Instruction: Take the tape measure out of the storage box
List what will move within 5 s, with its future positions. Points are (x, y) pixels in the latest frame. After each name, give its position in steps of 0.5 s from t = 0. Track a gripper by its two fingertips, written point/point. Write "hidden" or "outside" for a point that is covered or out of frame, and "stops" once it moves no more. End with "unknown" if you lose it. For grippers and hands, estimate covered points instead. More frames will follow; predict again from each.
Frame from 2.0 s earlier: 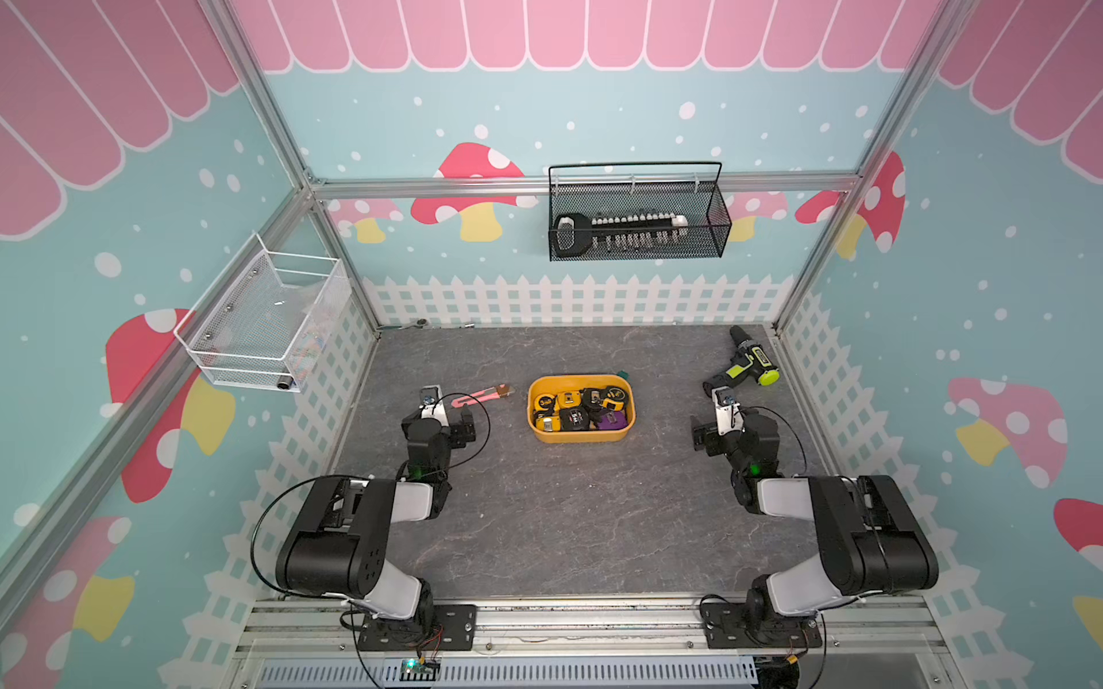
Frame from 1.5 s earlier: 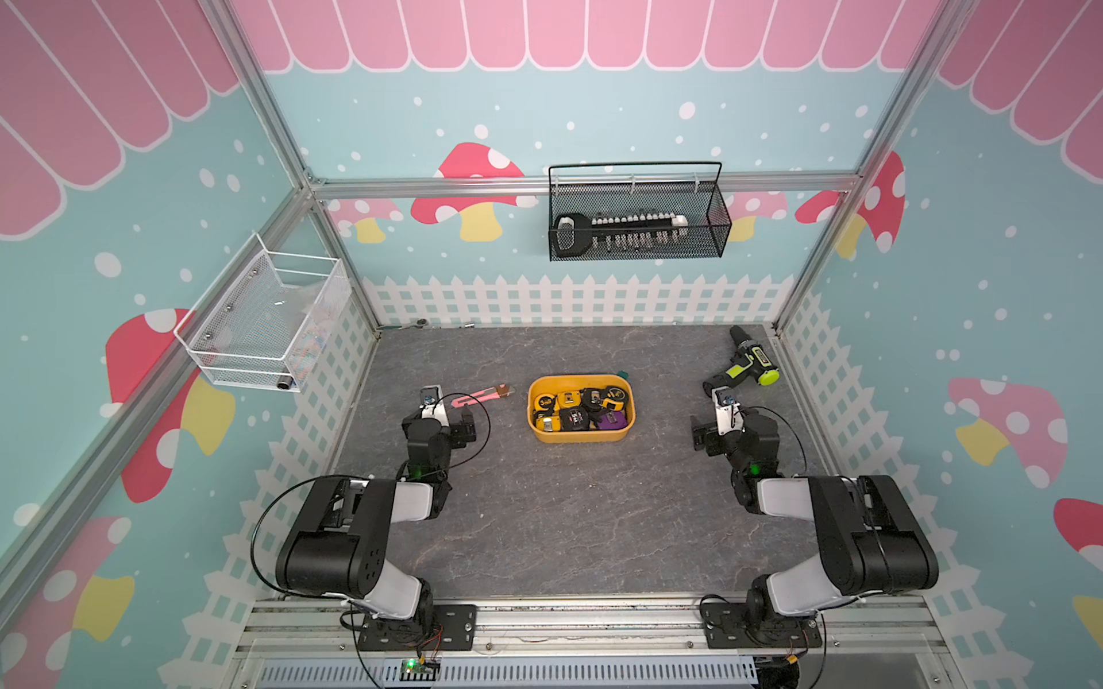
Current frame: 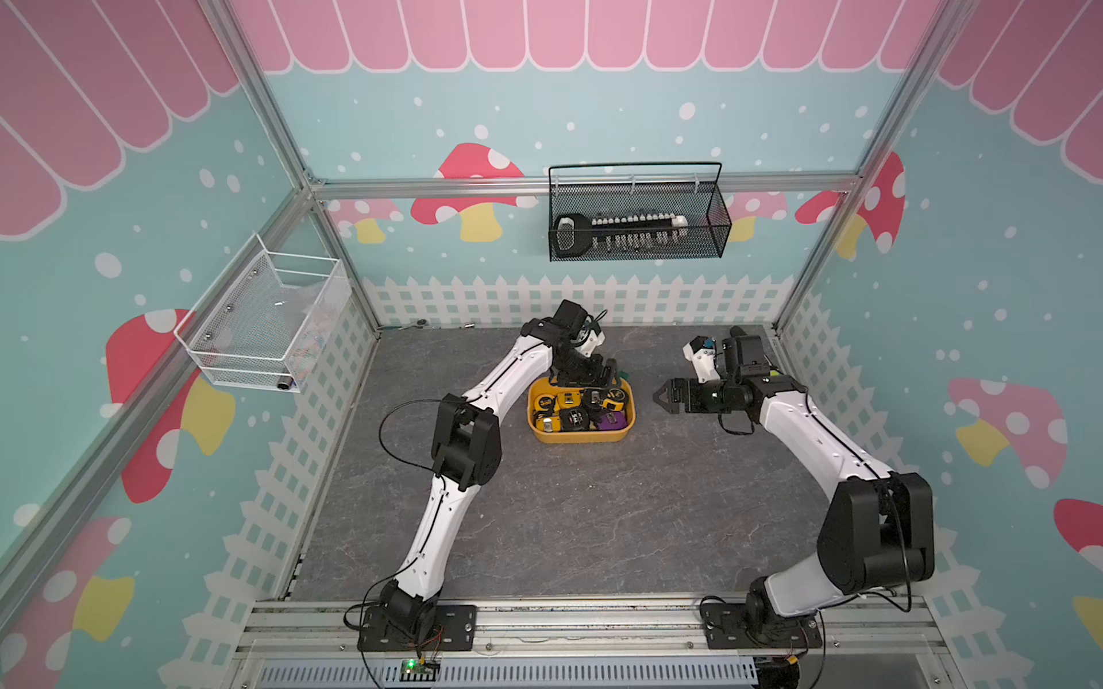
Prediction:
black tape measure with yellow trim: (614, 398) (614, 398) (616, 395) (624, 392) (626, 391) (626, 391) (629, 393) (630, 394) (631, 393) (631, 381) (693, 425)
robot's left gripper: (586, 386)/(619, 386) (592, 399)/(626, 406) (597, 397)/(622, 405) (608, 401)/(619, 404) (606, 395)/(615, 398) (566, 396)/(591, 399) (542, 397)/(570, 401) (542, 399)/(570, 403) (540, 392)/(569, 397) (568, 392)/(597, 402) (581, 401)/(610, 414)
robot's right gripper: (654, 397)/(687, 397) (654, 399)/(687, 401) (652, 401)/(684, 404) (651, 403)/(683, 407) (638, 411)/(669, 408) (609, 398)/(640, 388) (603, 399)/(634, 387) (610, 394)/(626, 387) (616, 393)/(629, 387) (631, 377)/(643, 375) (692, 415)/(704, 418)

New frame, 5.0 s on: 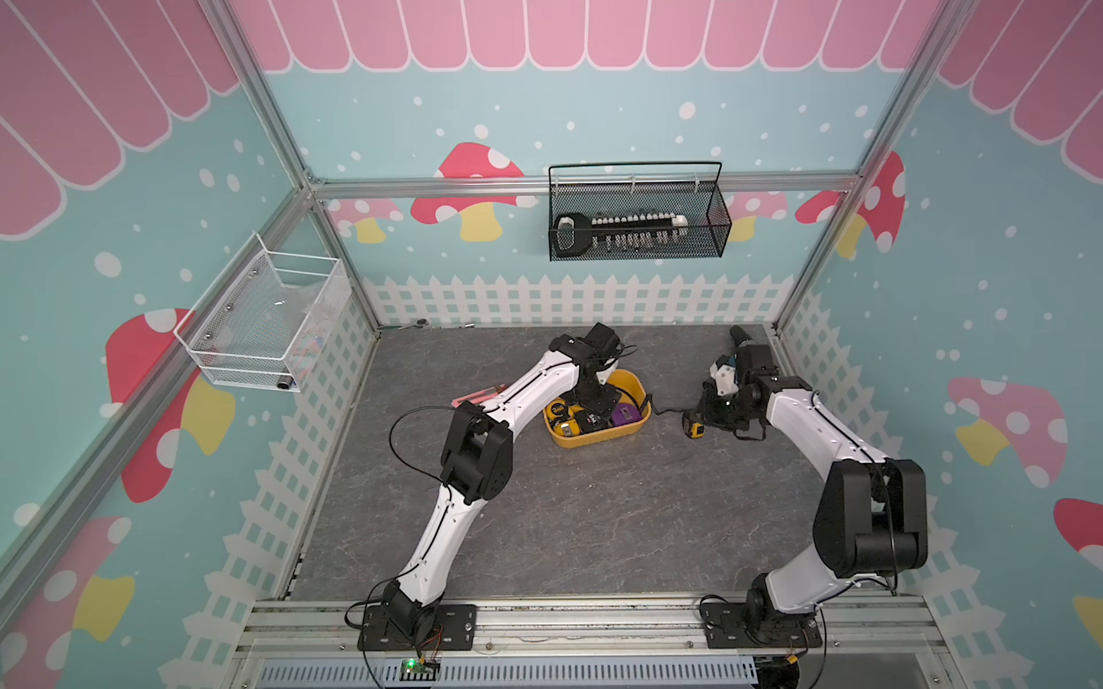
robot's left gripper: (581, 401)/(609, 414) (572, 413)/(603, 429) (578, 411)/(609, 428) (579, 412)/(608, 428) (585, 413)/(607, 426) (584, 412)/(606, 422) (579, 397)/(593, 398) (571, 410)/(603, 417) (568, 416)/(606, 425) (576, 419)/(604, 426) (570, 414)/(599, 418)
robot's right gripper: (692, 416)/(704, 418) (692, 417)/(700, 423) (714, 423)/(719, 431) (729, 419)/(746, 439) (691, 413)/(714, 427) (686, 414)/(709, 426) (646, 404)/(666, 407) (618, 405)/(639, 404) (634, 398)/(658, 397) (633, 401)/(655, 400) (630, 405)/(648, 404)

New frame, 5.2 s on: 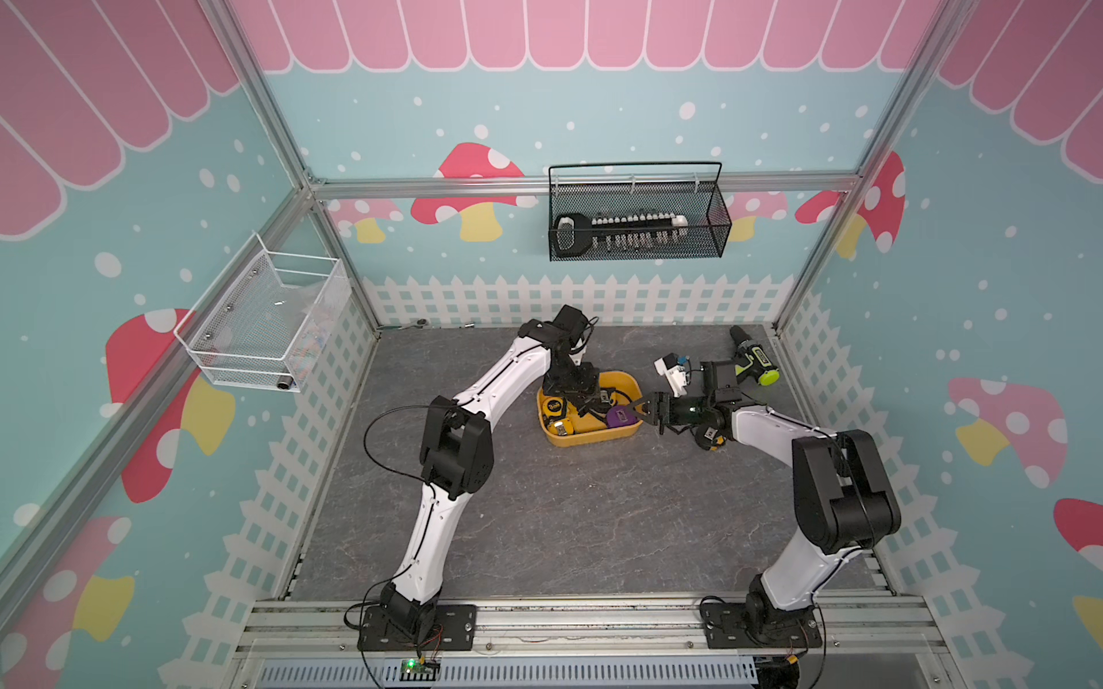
black tape measure: (588, 401) (598, 394) (602, 394) (649, 379) (676, 400) (686, 408) (693, 407) (695, 407) (695, 407) (695, 407) hidden
robot's left gripper: (567, 396)/(597, 396) (582, 387)/(610, 380) (580, 392)/(607, 383) (571, 371)/(610, 368) (579, 392)/(616, 403) (583, 387)/(619, 400) (587, 393)/(622, 407) (593, 391)/(624, 404) (598, 395)/(619, 405) (590, 376)/(614, 377) (595, 383)/(618, 377)
robot's right gripper: (627, 408)/(642, 409) (594, 406)/(610, 403) (596, 389)/(604, 390) (640, 382)/(647, 386) (683, 391)/(689, 398) (694, 403)/(702, 411) (700, 388)/(722, 402) (700, 389)/(723, 402) (694, 398)/(717, 411) (646, 403)/(664, 405) (597, 392)/(613, 389)

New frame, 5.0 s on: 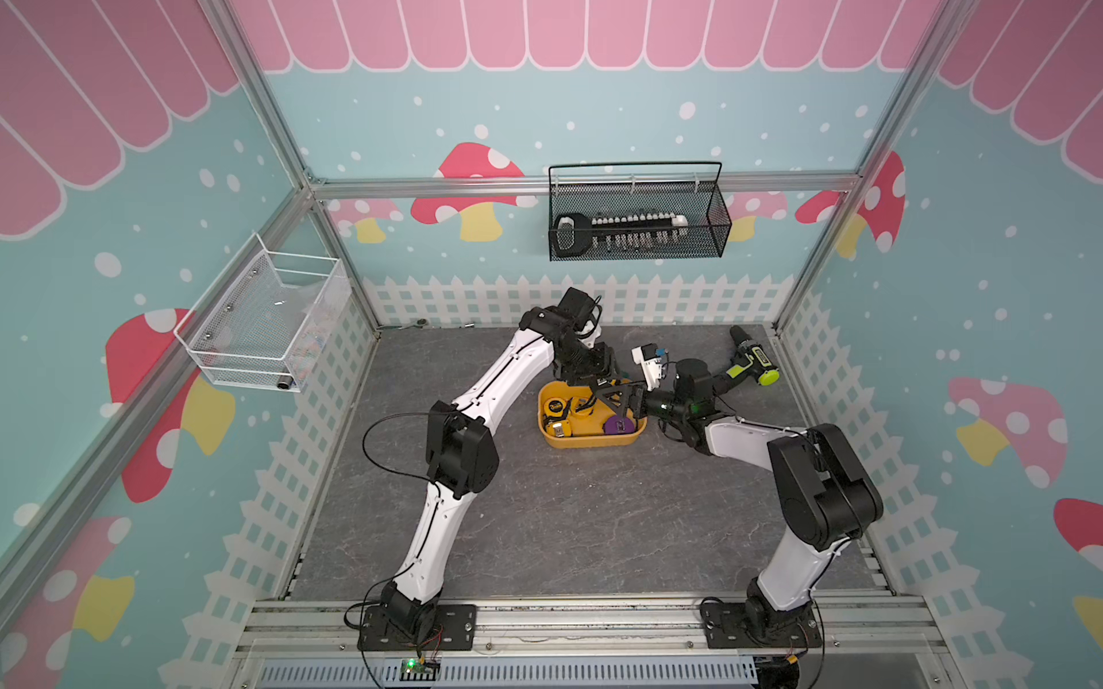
round black and yellow tape measure: (605, 386) (621, 382) (654, 390) (677, 423) (669, 447) stops
yellow tape measure: (581, 407) (581, 407) (581, 407) (581, 407) (581, 407) (581, 407) (582, 391) (591, 377) (600, 376) (621, 380) (642, 419)
robot's left gripper: (595, 383)/(618, 377) (592, 379)/(616, 373) (568, 371)/(608, 376) (562, 401)/(597, 416) (568, 396)/(602, 413) (574, 403)/(600, 417) (582, 407)/(602, 414) (590, 373)/(612, 368) (599, 382)/(621, 375) (586, 383)/(623, 374) (561, 383)/(600, 393)
robot's right gripper: (597, 392)/(613, 389) (595, 381)/(602, 382) (679, 380)/(685, 385) (664, 441)/(670, 449) (666, 419)/(686, 434) (684, 402)/(708, 414) (673, 409)/(694, 420) (612, 401)/(630, 402) (594, 381)/(608, 381) (603, 382)/(609, 383) (657, 410)/(663, 414)

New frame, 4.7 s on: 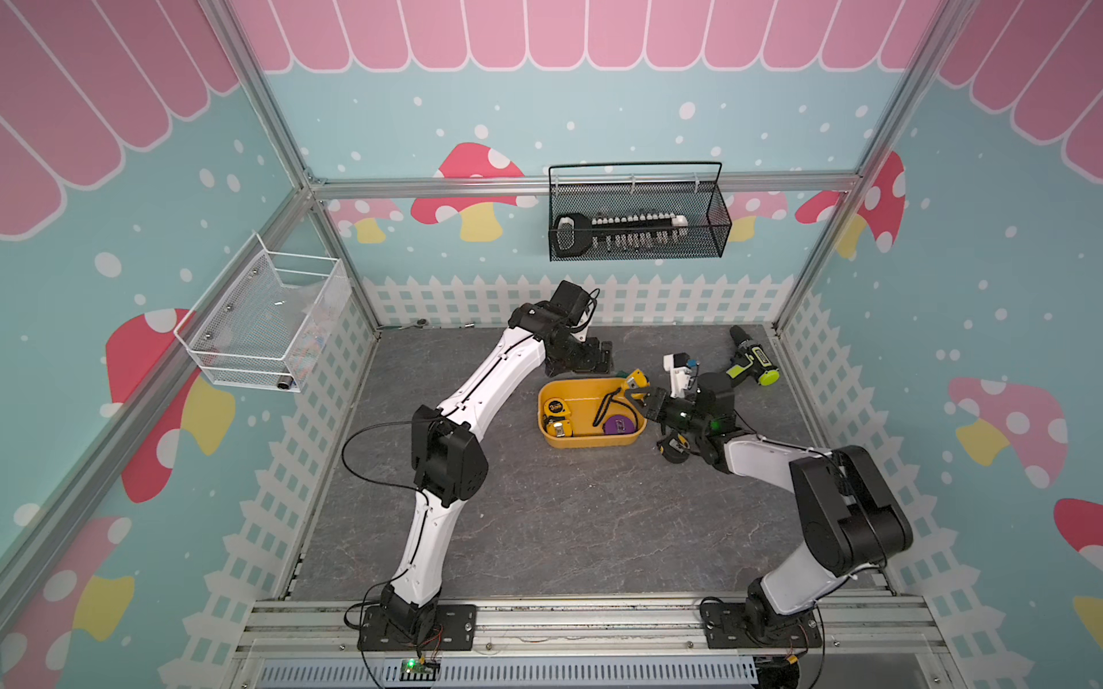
yellow tape measure: (636, 382) (646, 444) (650, 481) stops
purple tape measure: (619, 424) (619, 424) (618, 424) (617, 425) (597, 424) (580, 426) (577, 427) (584, 420) (601, 394) (616, 408) (660, 418)
robot's left gripper: (572, 371)/(612, 369) (560, 401)/(597, 415) (586, 396)/(621, 415) (598, 413)/(631, 433) (594, 416)/(625, 432) (567, 409)/(602, 423) (568, 425)/(595, 437) (575, 414)/(604, 421) (593, 392)/(622, 386) (595, 398)/(623, 391) (565, 378)/(606, 382)
robot's right gripper: (627, 392)/(632, 394) (650, 445)/(655, 450) (641, 494)/(646, 502) (663, 451)/(688, 470) (669, 447)/(695, 464) (667, 444)/(693, 461) (664, 442)/(689, 458) (644, 435)/(666, 445) (601, 411)/(620, 412) (595, 399)/(601, 400) (649, 403)/(655, 407)

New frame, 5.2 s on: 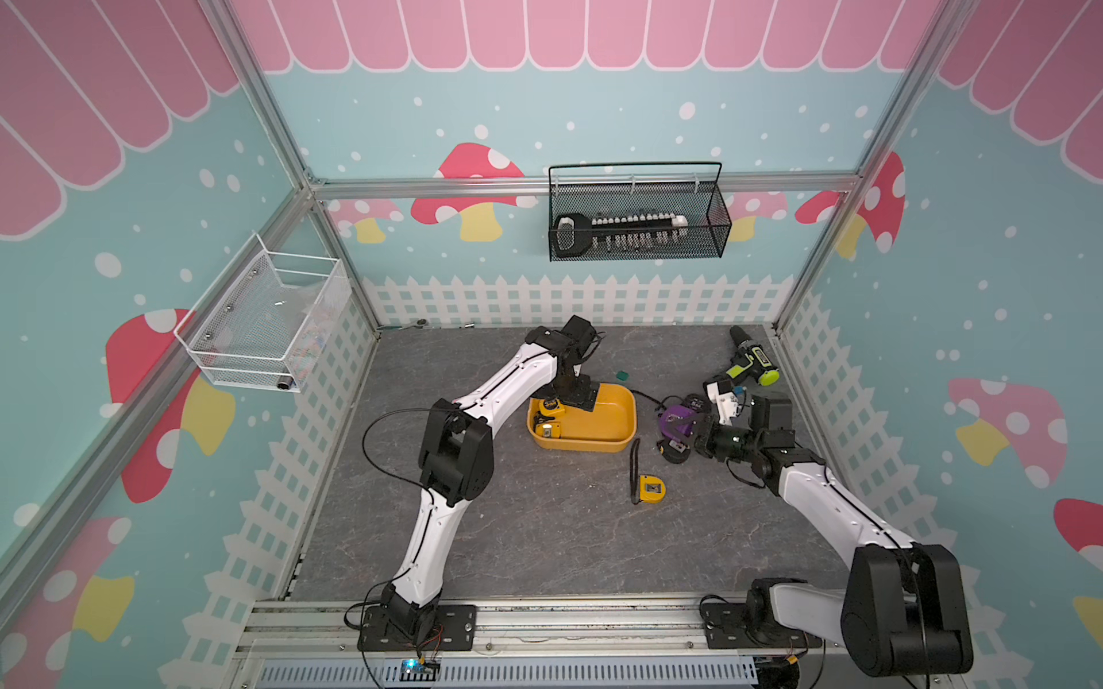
purple tape measure: (677, 422) (674, 466) stops
yellow tape measure with black ring: (550, 407) (550, 407) hidden hidden (553, 407) (562, 410) (576, 408) (591, 395) (602, 395) (629, 389) (696, 429)
robot's left gripper: (549, 398)/(588, 407) (544, 410)/(581, 422) (541, 412)/(575, 425) (562, 416)/(597, 433) (551, 397)/(587, 409) (564, 408)/(590, 416) (569, 407)/(594, 409) (584, 399)/(609, 392) (589, 390)/(612, 380) (573, 385)/(612, 381) (557, 420)/(594, 433)
robot's right gripper: (667, 426)/(673, 431) (661, 483)/(669, 493) (681, 436)/(703, 450) (680, 435)/(703, 448) (678, 435)/(701, 448) (677, 434)/(700, 447) (638, 446)/(658, 449) (592, 397)/(610, 397) (588, 387)/(594, 387) (622, 393)/(626, 395) (689, 430)/(693, 435)

